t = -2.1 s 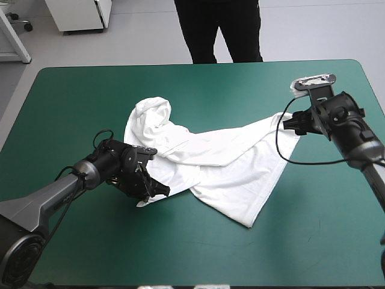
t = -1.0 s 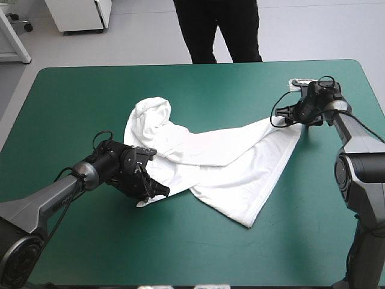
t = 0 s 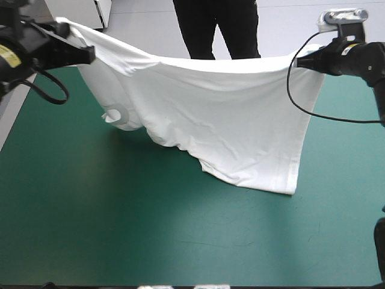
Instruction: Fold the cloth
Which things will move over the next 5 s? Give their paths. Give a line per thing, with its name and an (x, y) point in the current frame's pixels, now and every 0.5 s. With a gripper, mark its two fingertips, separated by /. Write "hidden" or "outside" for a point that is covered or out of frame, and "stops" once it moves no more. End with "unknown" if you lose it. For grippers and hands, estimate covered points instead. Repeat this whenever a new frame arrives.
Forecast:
white T-shirt: (212, 111) (206, 154) (200, 197) (188, 186) (193, 180) (203, 180) (206, 180) (208, 180) stops
left gripper: (64, 28)/(66, 26) outside outside (40, 16)/(43, 15) (75, 21)/(78, 20) (119, 28)/(122, 27) (134, 45)/(138, 39) (140, 64)/(145, 52) (145, 83)/(153, 64) (113, 116)/(122, 96) (105, 179)/(114, 160)
right gripper: (321, 51)/(319, 49) outside outside (330, 115)/(328, 112) (318, 106)/(316, 103) (303, 93)/(301, 91) (303, 94)/(301, 87) (306, 99)/(304, 86) (310, 103)/(307, 84) (326, 100)/(323, 77) (332, 102)/(329, 77)

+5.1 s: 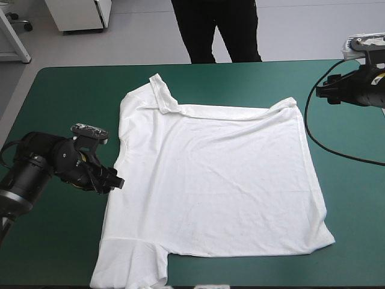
white T-shirt: (209, 181) (207, 180) (204, 180) (170, 170) (130, 151) (114, 145) stops
left gripper: (105, 192)/(114, 173) (107, 189)/(114, 178) (110, 187)/(114, 182) (75, 158)/(78, 156) (33, 121)/(36, 119) (21, 106)/(24, 104) (44, 110)/(56, 95) (71, 125)/(79, 105) (93, 201)/(108, 174) (113, 245)/(126, 222) (126, 244)/(135, 231)
right gripper: (333, 103)/(330, 78) (327, 106)/(323, 81) (320, 108)/(315, 84) (317, 109)/(311, 85) (313, 108)/(306, 84) (299, 112)/(290, 89) (295, 115)/(286, 92) (298, 117)/(289, 93) stops

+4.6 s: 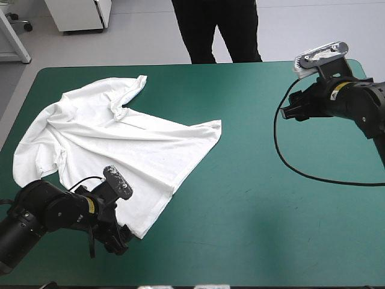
white T-shirt: (114, 144) (114, 144) (114, 144) (114, 145) (114, 145) (114, 146) (118, 139) (121, 132) (137, 120) (170, 89) (197, 83)
left gripper: (117, 252)/(129, 231) (129, 242)/(136, 230) (141, 232)/(144, 229) (142, 233)/(145, 230) (144, 234)/(147, 231) (146, 234)/(149, 231) (143, 203)/(146, 201) (141, 172)/(144, 170) (119, 106)/(123, 104) (66, 19)/(70, 17) outside
right gripper: (301, 120)/(292, 95) (297, 119)/(289, 95) (294, 119)/(285, 95) (267, 122)/(261, 106) (241, 126)/(236, 117) (215, 130)/(212, 127) (222, 117)/(219, 114) (228, 104)/(226, 101) (257, 63)/(254, 61) (303, 23)/(301, 19) outside

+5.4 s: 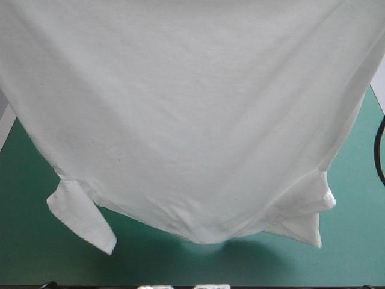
white T-shirt: (192, 99) (203, 86) (213, 73) (224, 60) (224, 89) (223, 119) (223, 145) (221, 154) (219, 163) (219, 170) (219, 171)
left gripper: outside outside outside (132, 18)/(135, 17) (133, 89)/(136, 87) (134, 160)/(137, 158) (134, 219)/(137, 217) (130, 233)/(133, 230) (127, 247)/(130, 244) (125, 242)/(134, 226) (125, 180)/(132, 161)
right gripper: outside outside outside (313, 21)/(312, 19) (309, 86)/(307, 83) (305, 151)/(303, 148) (303, 206)/(300, 203) (305, 223)/(303, 220) (308, 240)/(306, 237) (306, 215)/(302, 200) (314, 165)/(310, 144)

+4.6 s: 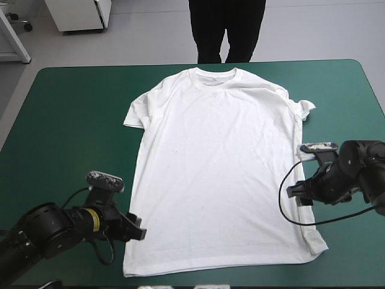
white T-shirt: (219, 171) (219, 171) (219, 171) (219, 171) (219, 171) (219, 171) (218, 170) (217, 167) (210, 159) (208, 135) (209, 122)
left gripper: (125, 239)/(136, 219) (125, 161)/(131, 143) (131, 155)/(136, 142) (138, 150)/(142, 143) (143, 146)/(146, 144) (143, 146)/(146, 144) (139, 142)/(142, 140) (131, 133)/(134, 132) (114, 105)/(117, 103) (83, 85)/(86, 83) (81, 62)/(84, 60)
right gripper: (306, 205)/(300, 185) (317, 153)/(312, 130) (312, 147)/(308, 125) (308, 142)/(304, 121) (304, 138)/(299, 120) (303, 141)/(294, 134) (303, 137)/(295, 135) (303, 130)/(299, 128) (311, 112)/(309, 109) (329, 75)/(328, 73) (329, 53)/(327, 51)

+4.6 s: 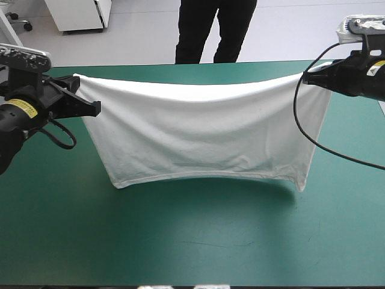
white T-shirt: (208, 128) (209, 120) (211, 111) (212, 113) (211, 123) (211, 133) (210, 148) (209, 163) (210, 167) stops
left gripper: (75, 81)/(78, 79) (83, 57)/(86, 55) (90, 32)/(94, 31) (98, 50)/(101, 48) (106, 97)/(109, 95) (114, 144)/(117, 142) (114, 170)/(117, 168) (111, 190)/(114, 188) (106, 182)/(110, 174) (99, 167)/(105, 153) (95, 156)/(102, 136)
right gripper: (334, 66)/(333, 63) (328, 49)/(326, 47) (321, 33)/(319, 30) (314, 53)/(312, 50) (309, 98)/(307, 95) (303, 144)/(301, 141) (304, 174)/(301, 172) (306, 201)/(304, 198) (315, 194)/(312, 185) (325, 180)/(321, 162) (333, 169)/(329, 143)

